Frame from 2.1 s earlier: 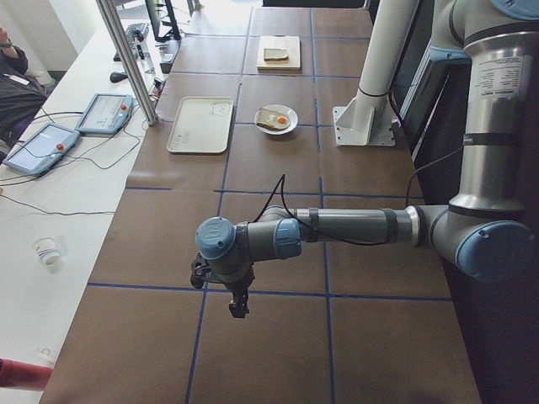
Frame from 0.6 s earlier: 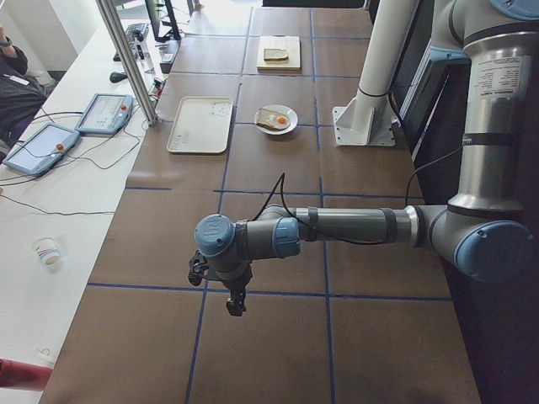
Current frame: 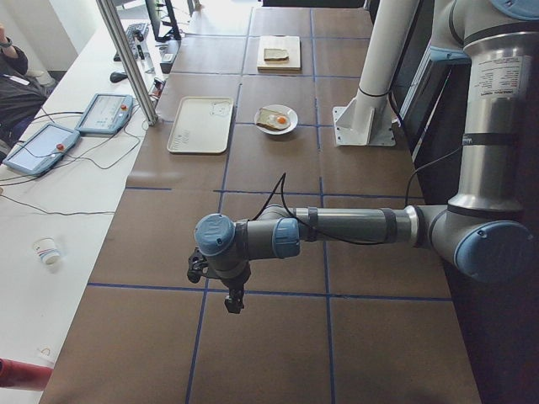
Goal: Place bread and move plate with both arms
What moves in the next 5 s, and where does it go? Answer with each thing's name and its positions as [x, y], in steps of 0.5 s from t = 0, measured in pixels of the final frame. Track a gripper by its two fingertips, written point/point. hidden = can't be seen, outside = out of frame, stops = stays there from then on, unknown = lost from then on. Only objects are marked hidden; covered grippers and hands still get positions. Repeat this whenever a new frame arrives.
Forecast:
robot's right gripper: [260, 7]/[261, 1] [259, 22]/[261, 17] [266, 47]/[268, 41] [271, 53]/[273, 48] [273, 54]/[275, 48] stops

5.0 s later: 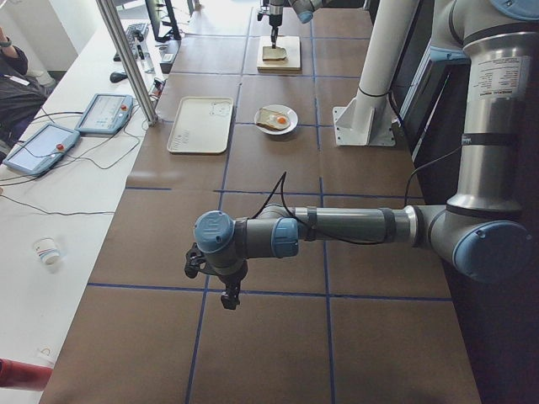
plain bread slice: [275, 53] [266, 45] [264, 60] [262, 78] [265, 92] [271, 105] [275, 116] stops
robot's left gripper: [237, 303]/[245, 272] [236, 300]/[244, 270] [236, 298]/[244, 268] [237, 299]/[244, 269] [237, 299]/[244, 268] [236, 298]/[244, 268] [236, 297]/[243, 267] [235, 296]/[242, 266] [231, 292]/[238, 262] [220, 265]/[227, 237] [219, 216]/[221, 190]
robot's right gripper: [275, 52]/[275, 52] [267, 42]/[268, 42] [254, 46]/[254, 46] [259, 70]/[259, 70] [277, 102]/[277, 102] [279, 110]/[279, 109] [279, 114]/[279, 113] [279, 114]/[280, 113] [270, 102]/[273, 100] [255, 79]/[258, 75] [248, 57]/[249, 47]

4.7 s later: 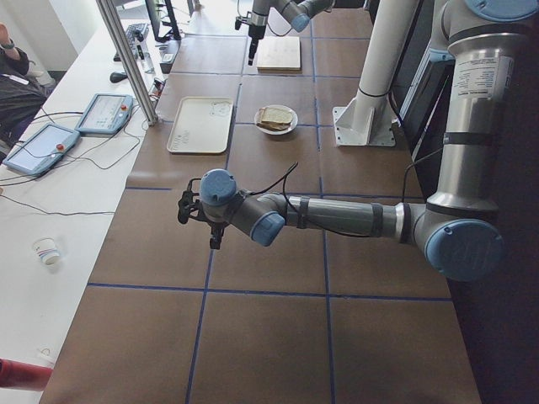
robot's left gripper: [218, 242]/[223, 215] [224, 197]/[224, 172] [244, 171]/[240, 148] [267, 144]/[262, 126] [274, 139]/[270, 128] [275, 138]/[272, 130] [279, 137]/[276, 129] [280, 135]/[278, 127] [281, 135]/[278, 127] [281, 133]/[279, 128] [281, 127]/[281, 126]
robot's right gripper: [251, 68]/[253, 61] [247, 44]/[246, 33] [248, 27]/[245, 17] [254, 23]/[251, 16] stops

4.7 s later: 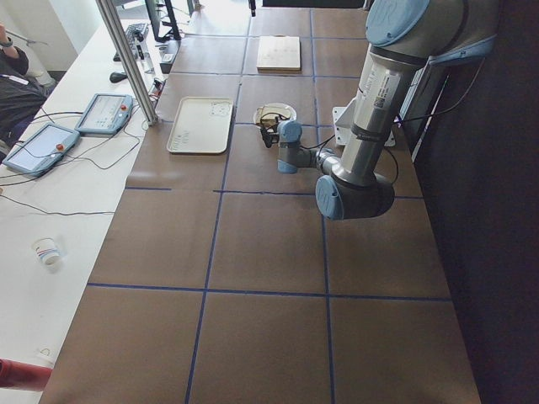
plain bread slice: [275, 114] [261, 105] [248, 97] [231, 93] [202, 104] [198, 111] [197, 115] stops
white round plate: [275, 118] [262, 110] [249, 102] [233, 97] [203, 108] [199, 115] [197, 120] stops
bread slice with fried egg: [272, 118] [259, 110] [246, 102] [229, 98] [200, 109] [196, 116] [194, 121] stops
robot's left gripper: [281, 131]/[280, 129] [281, 118]/[281, 118] [269, 108]/[268, 107] [242, 105]/[242, 104] [216, 114]/[216, 113] [212, 123]/[211, 121] [215, 130]/[208, 121] [210, 149]/[199, 130] [192, 170]/[184, 148] [183, 222]/[185, 197] [192, 274]/[200, 246]
robot's right gripper: [255, 21]/[252, 13] [255, 20]/[252, 12] [259, 16]/[256, 8] [264, 11]/[261, 5] [264, 11]/[262, 6] [265, 12]/[263, 7] [265, 12]/[262, 7] [265, 11]/[263, 5] [268, 9]/[266, 3] stops

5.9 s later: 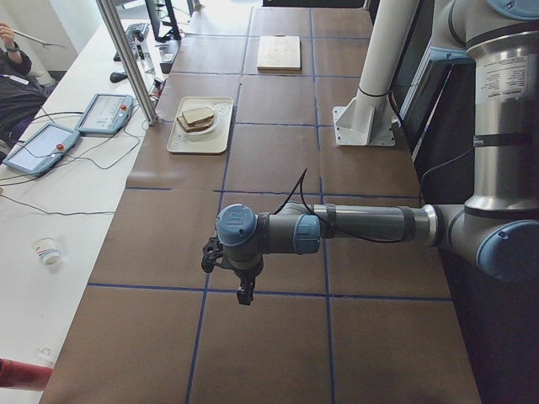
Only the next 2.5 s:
robot's left gripper: [250, 299]/[257, 269] [256, 303]/[263, 272] [259, 309]/[264, 277] stops

